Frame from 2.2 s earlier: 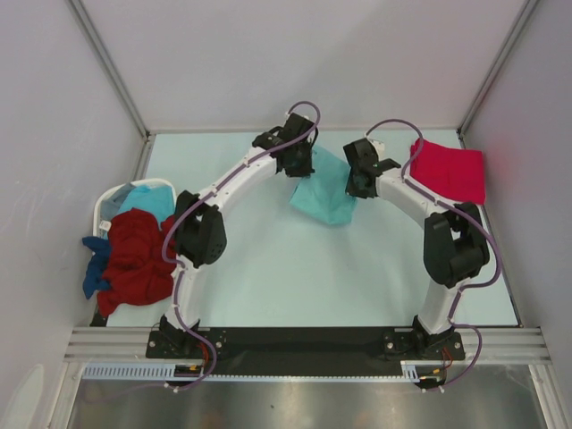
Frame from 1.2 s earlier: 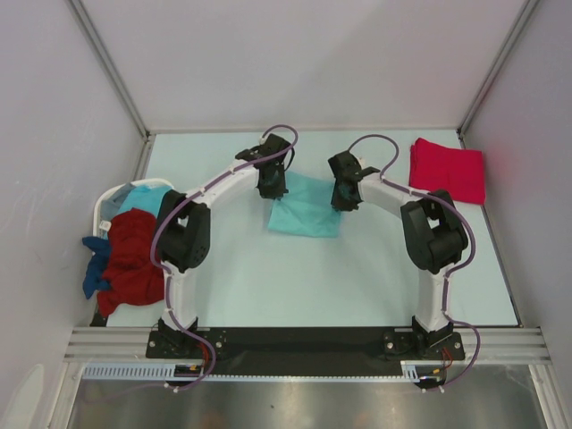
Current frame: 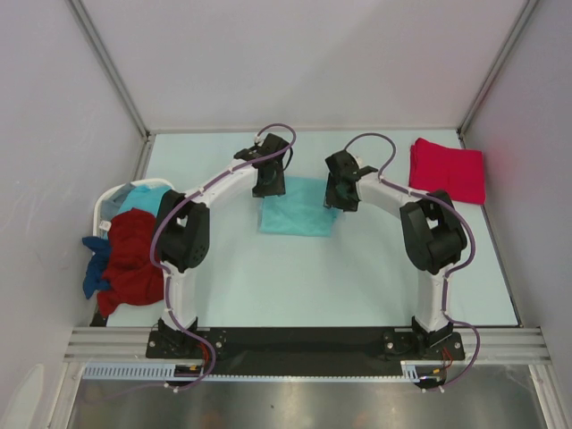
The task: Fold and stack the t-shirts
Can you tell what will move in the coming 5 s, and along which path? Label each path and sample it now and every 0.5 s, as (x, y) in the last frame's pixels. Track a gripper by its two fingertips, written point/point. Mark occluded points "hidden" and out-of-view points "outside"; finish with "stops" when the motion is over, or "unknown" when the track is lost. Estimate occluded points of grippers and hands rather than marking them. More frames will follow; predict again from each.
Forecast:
folded teal t-shirt: (299, 206) (299, 206) (299, 206) (299, 206) (297, 207) (297, 207) (297, 207) (297, 207) (305, 204) (319, 193) (336, 189)
robot's left gripper: (264, 196)/(278, 194) (261, 198)/(279, 196) (260, 200)/(278, 199) (258, 203)/(277, 201) (259, 205)/(278, 203) (260, 213)/(278, 210) (273, 211)/(274, 211) (274, 211)/(274, 211) (283, 200)/(283, 200) (301, 180)/(301, 180) (319, 182)/(319, 182)
robot's right gripper: (329, 207)/(343, 209) (324, 211)/(338, 213) (331, 208)/(346, 210) (327, 208)/(344, 211) (320, 207)/(337, 210) (318, 207)/(335, 210) (320, 208)/(330, 209) (324, 209)/(324, 209) (333, 206)/(333, 206) (341, 198)/(341, 198) (361, 186)/(361, 186)

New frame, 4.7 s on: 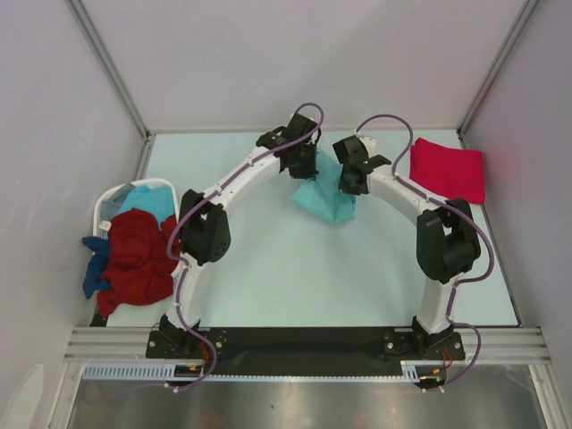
folded teal t-shirt: (326, 188) (344, 189) (362, 199) (379, 216) (383, 223) (375, 225) (371, 226) stops
robot's left gripper: (314, 178)/(314, 178) (324, 182)/(324, 182) (341, 200)/(341, 200) (357, 213)/(357, 213) (365, 224)/(365, 224) (346, 213)/(356, 216) (333, 204)/(346, 208) (280, 209)/(293, 210) (280, 216)/(292, 217) (279, 219)/(291, 220) (260, 192)/(274, 192)
robot's right gripper: (351, 190)/(351, 190) (370, 182)/(370, 182) (389, 183)/(389, 183) (408, 196)/(408, 196) (416, 207)/(416, 207) (404, 200)/(417, 206) (393, 198)/(408, 205) (365, 210)/(380, 214) (355, 215)/(369, 219) (352, 220)/(367, 223) (363, 185)/(380, 190)

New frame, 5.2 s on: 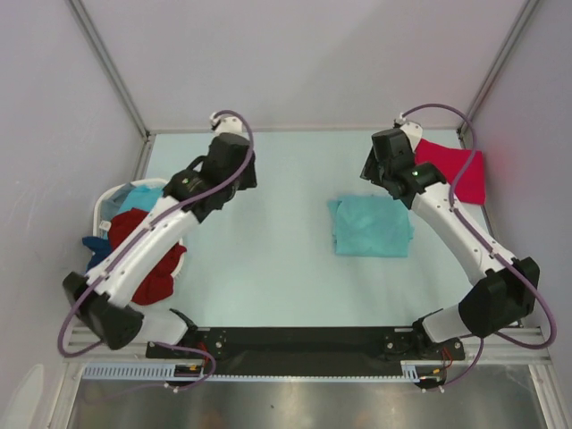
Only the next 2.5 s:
robot's left gripper: (234, 172)/(250, 172) (186, 188)/(210, 186) (175, 191)/(201, 186) (178, 207)/(206, 198) (173, 212)/(200, 202) (170, 213)/(197, 203)
robot's right gripper: (369, 171)/(386, 177) (387, 169)/(408, 175) (389, 187)/(410, 192) (382, 191)/(404, 196) stops

